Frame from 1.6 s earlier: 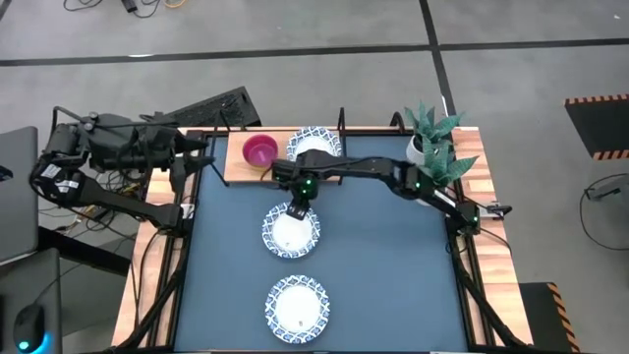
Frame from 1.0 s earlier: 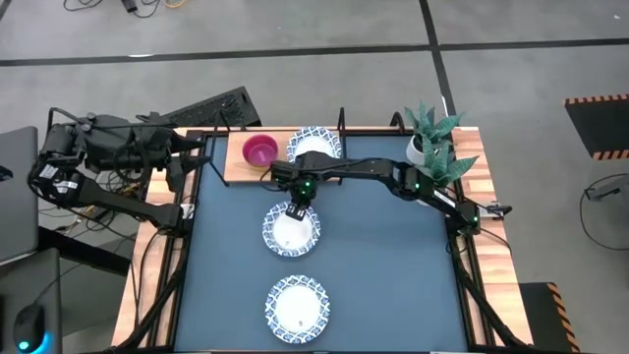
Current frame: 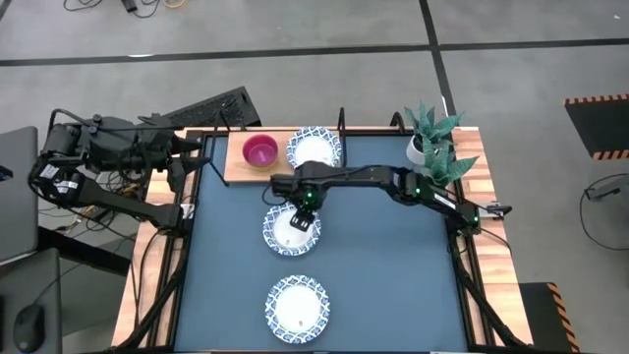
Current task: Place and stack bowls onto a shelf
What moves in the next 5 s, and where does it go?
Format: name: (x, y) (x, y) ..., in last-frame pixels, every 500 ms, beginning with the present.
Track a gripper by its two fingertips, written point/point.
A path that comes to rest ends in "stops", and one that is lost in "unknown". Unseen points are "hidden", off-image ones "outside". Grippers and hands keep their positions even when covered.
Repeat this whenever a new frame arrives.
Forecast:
blue patterned white plate: (292, 228) (292, 225) (293, 223) (292, 221) (293, 224) (296, 226) (302, 188) (310, 128) (312, 96) (299, 116) (307, 129)
robot's right gripper: (310, 219)/(317, 206) (312, 214)/(317, 204) (317, 220)/(323, 209) (313, 214)/(322, 203) (317, 220)/(325, 210) (317, 217)/(319, 214) (320, 196)/(321, 196) (332, 123)/(332, 123) (332, 97)/(332, 97) (319, 114)/(319, 114) (325, 123)/(325, 122)

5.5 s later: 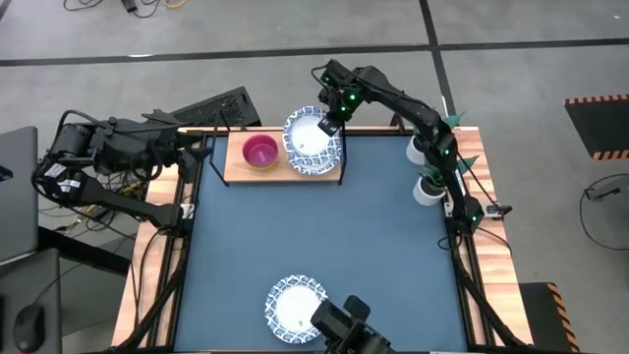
blue patterned white plate: (311, 136) (311, 141) (311, 147) (314, 151) (316, 155) (319, 159) stops
robot's left gripper: (205, 139)/(214, 149) (205, 139)/(214, 149) (205, 139)/(214, 149) (205, 139)/(214, 149) (205, 139)/(214, 149) (206, 140)/(215, 151) (209, 149)/(216, 163) (210, 162)/(214, 176) (210, 166)/(214, 180) stops
robot's right gripper: (328, 126)/(329, 126) (329, 131)/(329, 131) (328, 137)/(329, 136) (331, 139)/(335, 133) (328, 132)/(334, 121) (328, 152)/(334, 141) (328, 218)/(339, 208) (321, 271)/(331, 260) (319, 289)/(329, 281) (317, 300)/(326, 295) (311, 305)/(319, 301)

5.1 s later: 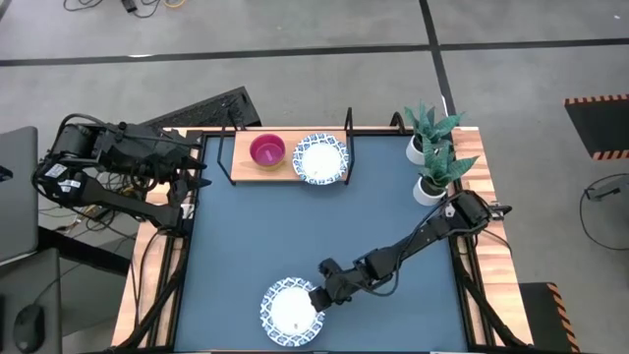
blue patterned white plate: (293, 312) (288, 317) (280, 294) (278, 225) (299, 156) (313, 121) (317, 135) (320, 144) stops
robot's left gripper: (208, 168)/(211, 182) (208, 167)/(212, 181) (208, 166)/(212, 179) (208, 162)/(212, 177) (207, 157)/(212, 173) (206, 153)/(212, 169) (203, 147)/(212, 160) (200, 141)/(210, 151) (199, 139)/(210, 148) stops
robot's right gripper: (311, 305)/(317, 301) (310, 309)/(312, 308) (302, 296)/(303, 295) (302, 198)/(303, 197) (326, 124)/(328, 124) (331, 116)/(333, 115) (336, 124)/(337, 123) (338, 130)/(338, 130) (335, 133)/(336, 132) stops

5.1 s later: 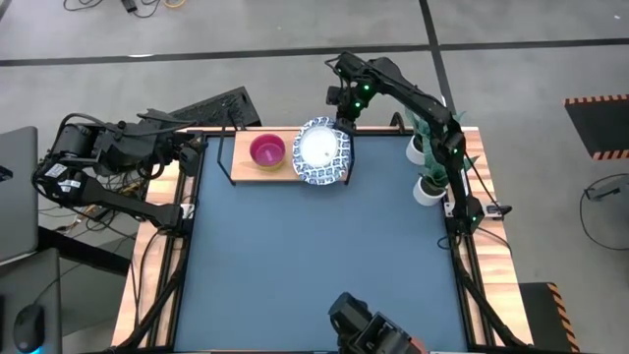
blue patterned white plate: (319, 145) (320, 147) (320, 149) (322, 153) stops
robot's left gripper: (197, 136)/(208, 144) (197, 136)/(208, 144) (196, 134)/(208, 142) (196, 135)/(208, 142) (195, 133)/(207, 141) (195, 133)/(207, 140) (201, 124)/(212, 134) (148, 88)/(153, 102) (153, 117)/(155, 134) (153, 154)/(143, 172) (154, 166)/(142, 182)
robot's right gripper: (333, 129)/(333, 128) (329, 129)/(329, 128) (333, 129)/(333, 129) (336, 136)/(336, 135) (335, 137)/(336, 133) (332, 126)/(335, 115) (340, 115)/(339, 103) (373, 120)/(368, 107) (388, 119)/(381, 106) (392, 149)/(386, 135) (436, 161)/(433, 144)

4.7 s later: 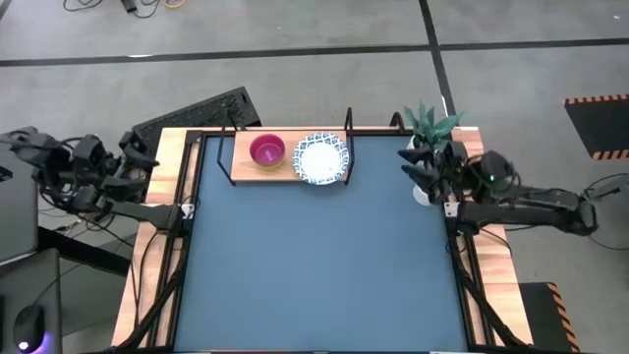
robot's left gripper: (160, 163)/(150, 180) (148, 161)/(135, 175) (194, 184)/(187, 198) (227, 221)/(220, 235) (237, 247)/(227, 261) (244, 230)/(238, 244) (247, 215)/(243, 229) stops
robot's right gripper: (403, 164)/(398, 150) (476, 156)/(471, 139) (438, 173)/(433, 159) (414, 186)/(412, 171) (401, 194)/(402, 178) (394, 200)/(395, 185) stops

